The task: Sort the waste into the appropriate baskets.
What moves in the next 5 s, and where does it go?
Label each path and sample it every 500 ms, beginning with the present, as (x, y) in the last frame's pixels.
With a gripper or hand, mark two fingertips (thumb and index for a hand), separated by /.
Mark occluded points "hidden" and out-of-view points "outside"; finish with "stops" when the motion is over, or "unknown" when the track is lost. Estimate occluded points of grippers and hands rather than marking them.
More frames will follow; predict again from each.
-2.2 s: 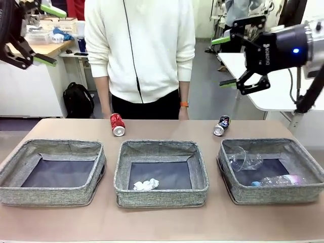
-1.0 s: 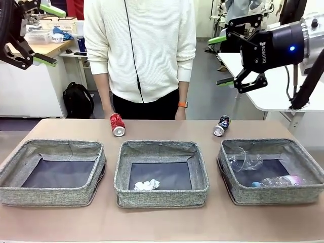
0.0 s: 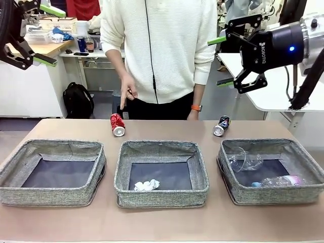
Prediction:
robot's left gripper: (63, 19)/(57, 62) (63, 19)/(57, 62) (86, 62)/(64, 84) (93, 80)/(66, 81) (97, 84)/(71, 86) (113, 108)/(91, 113) (121, 122)/(100, 128) (123, 126)/(104, 131) (126, 129)/(107, 135) (126, 130)/(107, 136) (124, 132)/(110, 136)

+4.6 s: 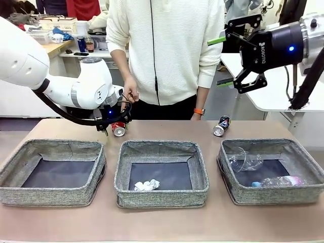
red soda can: (117, 125) (116, 126) (116, 126) (106, 118) (92, 92) (104, 82) (123, 77) (136, 67) (142, 49) (148, 31) (152, 19)
hand on the left: (137, 100)/(122, 111) (137, 100)/(122, 112) (137, 100)/(122, 112) (137, 100)/(128, 112) (129, 118)/(124, 125) (123, 122)/(119, 129) (118, 123)/(115, 129) (118, 123)/(114, 130) (123, 123)/(119, 130) (128, 123)/(124, 130) (132, 123)/(128, 130)
hand on the right: (191, 125)/(193, 132) (191, 125)/(193, 132) (191, 125)/(193, 132) (190, 125)/(192, 131) (184, 124)/(186, 131) (181, 124)/(183, 130) (178, 123)/(181, 130) (178, 123)/(181, 130) (181, 123)/(184, 130) (184, 123)/(187, 130) (186, 124)/(189, 130)
robot's left gripper: (125, 131)/(108, 136) (122, 132)/(112, 135) (123, 132)/(112, 136) (118, 130)/(106, 133) (98, 100)/(82, 103) (102, 91)/(83, 95) (105, 91)/(87, 95) (177, 81)/(150, 87) (182, 60)/(154, 66) (169, 33)/(142, 38) (168, 32)/(142, 36)
robot's right gripper: (215, 83)/(208, 46) (215, 83)/(208, 46) (215, 83)/(208, 46) (215, 83)/(208, 46) (215, 83)/(208, 45) (215, 83)/(208, 45) (216, 83)/(209, 45) (282, 76)/(279, 35) (279, 80)/(274, 39) stops

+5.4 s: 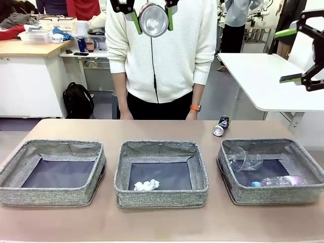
red soda can: (153, 20) (152, 20) (153, 20) (153, 20) (153, 20) (87, 62) (43, 119) (43, 139) (51, 150) (54, 162) (57, 174)
hand on the left: (132, 123)/(128, 130) (132, 123)/(128, 130) (111, 119)/(96, 128) (97, 118)/(75, 129) (95, 120)/(73, 132) (94, 121)/(72, 133) (92, 123)/(71, 134) (93, 124)/(71, 135) (95, 125)/(75, 136) (105, 124)/(90, 133) (114, 123)/(106, 131)
hand on the right: (186, 124)/(189, 130) (185, 124)/(188, 130) (185, 123)/(188, 130) (185, 123)/(188, 130) (185, 123)/(188, 130) (185, 123)/(188, 130) (184, 123)/(188, 130) (184, 123)/(187, 130) (183, 123)/(186, 130) (179, 123)/(182, 130) (175, 123)/(178, 130)
robot's left gripper: (169, 32)/(142, 36) (169, 31)/(142, 36) (169, 31)/(142, 36) (169, 31)/(142, 36) (169, 32)/(143, 37) (111, 64)/(87, 69) (49, 128)/(27, 137) (63, 143)/(44, 153) (65, 147)/(40, 159) (66, 140)/(34, 156) (86, 113)/(57, 136)

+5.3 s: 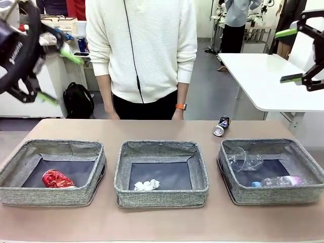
hand on the left: (119, 123)/(116, 130) (115, 123)/(112, 130) (114, 123)/(110, 130) (122, 123)/(118, 130) (127, 123)/(123, 130) (128, 123)/(124, 130) stops
hand on the right: (173, 123)/(176, 130) (173, 123)/(176, 130) (174, 123)/(177, 129) (178, 119)/(180, 123) (182, 115)/(188, 119) (189, 110)/(202, 117) (195, 105)/(216, 115) stops
robot's left gripper: (79, 64)/(60, 102) (37, 34)/(48, 80) (42, 32)/(52, 79) stops
robot's right gripper: (279, 79)/(275, 38) (279, 79)/(275, 38) (279, 79)/(275, 38) (279, 79)/(275, 38) (279, 79)/(275, 38) (279, 79)/(275, 38) (279, 80)/(274, 40) (276, 98)/(252, 83) (286, 101)/(258, 91) (276, 112)/(250, 104) (254, 123)/(233, 115)

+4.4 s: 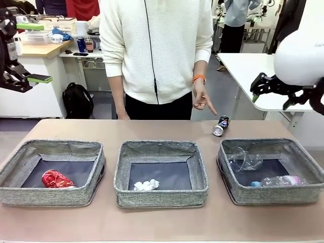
black soda can: (222, 126) (222, 126) (222, 126) (222, 126) (222, 126) (222, 126) (221, 127) (221, 127) (227, 123) (241, 108) (243, 89)
hand on the left: (129, 123)/(126, 130) (130, 123)/(127, 130) (129, 123)/(126, 130) (129, 123)/(126, 130) (129, 123)/(126, 130) (130, 123)/(126, 130) (129, 123)/(125, 130) (127, 123)/(124, 130) (125, 123)/(121, 130) (119, 123)/(115, 130) (114, 123)/(110, 130)
hand on the right: (196, 105)/(216, 114) (196, 105)/(216, 114) (196, 105)/(217, 114) (196, 105)/(216, 114) (196, 105)/(215, 114) (195, 105)/(215, 114) (194, 105)/(214, 114) (193, 105)/(213, 114) (189, 106)/(203, 113) (182, 111)/(184, 115) (180, 123)/(184, 129)
robot's right gripper: (281, 109)/(254, 101) (258, 121)/(236, 113) (242, 129)/(222, 121) (233, 130)/(216, 121) (230, 134)/(213, 125) (225, 134)/(215, 129) (224, 135)/(215, 129) (221, 133)/(217, 130) (222, 133)/(216, 130) (245, 115)/(239, 111) (241, 92)/(232, 88)

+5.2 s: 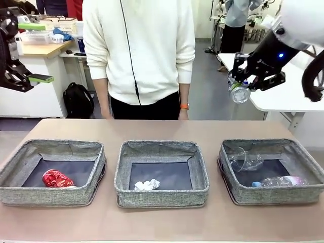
black soda can: (238, 88) (207, 63) (175, 39) (157, 25) (156, 25) (156, 25) (156, 25) (156, 25) (156, 25) (142, 45) (113, 86)
hand on the left: (113, 123)/(110, 130) (119, 123)/(116, 130) (126, 123)/(123, 130) (131, 123)/(128, 130) (132, 123)/(129, 130) (134, 120)/(132, 126) (140, 112)/(141, 118) (115, 113)/(109, 120) (102, 121)/(81, 132) stops
hand on the right: (179, 124)/(182, 130) (182, 124)/(185, 130) (188, 124)/(190, 131) (193, 125)/(196, 131) stops
robot's left gripper: (41, 31)/(51, 78) (41, 31)/(51, 78) (42, 31)/(51, 78) (41, 31)/(51, 78) (41, 31)/(51, 78) (41, 31)/(51, 78) (41, 31)/(51, 78) (41, 31)/(51, 78) (41, 31)/(51, 78) (41, 40)/(48, 85) outside
robot's right gripper: (241, 94)/(232, 90) (230, 86)/(220, 83) (175, 39)/(161, 35) (166, 32)/(152, 28) (163, 33)/(149, 30) (163, 33)/(149, 29) (163, 33)/(149, 30) (163, 33)/(149, 30) (163, 33)/(149, 30) (160, 38)/(146, 34) (110, 100)/(99, 100)

